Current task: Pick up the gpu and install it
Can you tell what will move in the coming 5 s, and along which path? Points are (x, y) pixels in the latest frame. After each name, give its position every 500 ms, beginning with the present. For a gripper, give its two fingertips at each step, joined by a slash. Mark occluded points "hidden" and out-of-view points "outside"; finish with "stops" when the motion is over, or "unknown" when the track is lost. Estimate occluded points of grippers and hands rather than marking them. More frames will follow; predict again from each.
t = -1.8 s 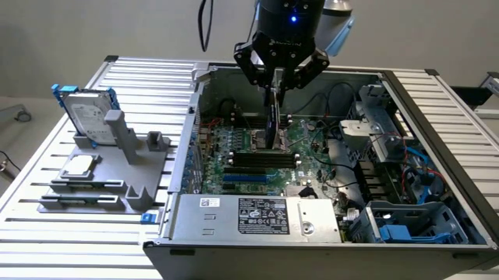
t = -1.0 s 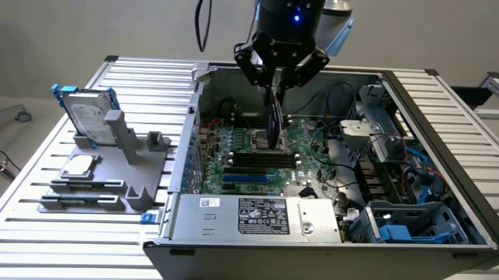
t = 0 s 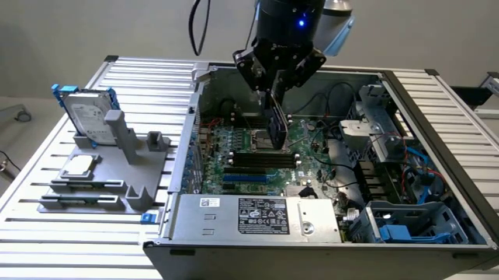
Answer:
graphics card: (274, 115) (272, 115) (270, 115) (268, 115) (265, 114) (263, 114) (260, 114) (258, 114) (257, 114) stops
gripper: (274, 103)/(265, 105) (273, 104)/(264, 106) (272, 105)/(263, 107) (270, 105)/(262, 108) (269, 106)/(262, 109) (268, 107)/(261, 111) (266, 108)/(260, 113) (265, 110)/(259, 114) stops

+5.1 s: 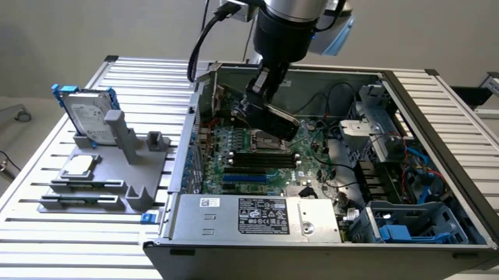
graphics card: (255, 110) (256, 106) (257, 105) (257, 106) (257, 107) (257, 109) (258, 112) (260, 116) (263, 118) (264, 123) (264, 130)
gripper: (261, 107)/(258, 112) (262, 100)/(259, 106) (264, 99)/(261, 105) (263, 100)/(261, 106) (262, 101)/(261, 107) (263, 102)/(262, 108) (264, 106)/(263, 113) (264, 109)/(265, 115) (267, 110)/(268, 116) (269, 114)/(270, 121) (267, 122)/(268, 129)

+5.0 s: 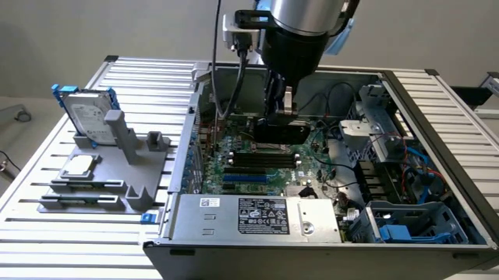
graphics card: (264, 130) (257, 135) (253, 140) (251, 145) (251, 147) (251, 148) (250, 149) (250, 151) (249, 152) stops
gripper: (267, 122)/(268, 129) (260, 128)/(261, 135) (257, 132)/(258, 140) (255, 136)/(256, 144) (255, 139)/(256, 147) (255, 139)/(256, 147) (255, 141)/(255, 148) (254, 143)/(255, 150) (254, 144)/(255, 151) stops

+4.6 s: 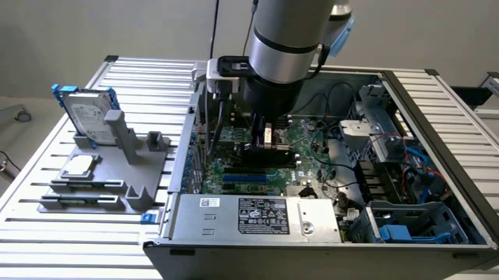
graphics card: (249, 154) (248, 156) (247, 158) (246, 159) (245, 160) (245, 161) (245, 163) stops
gripper: (254, 146)/(255, 153) (253, 148)/(254, 155) (251, 151)/(251, 158) (251, 152)/(251, 159) (250, 153)/(250, 161) (250, 154)/(250, 161) (250, 156)/(250, 163) (250, 157)/(250, 164) stops

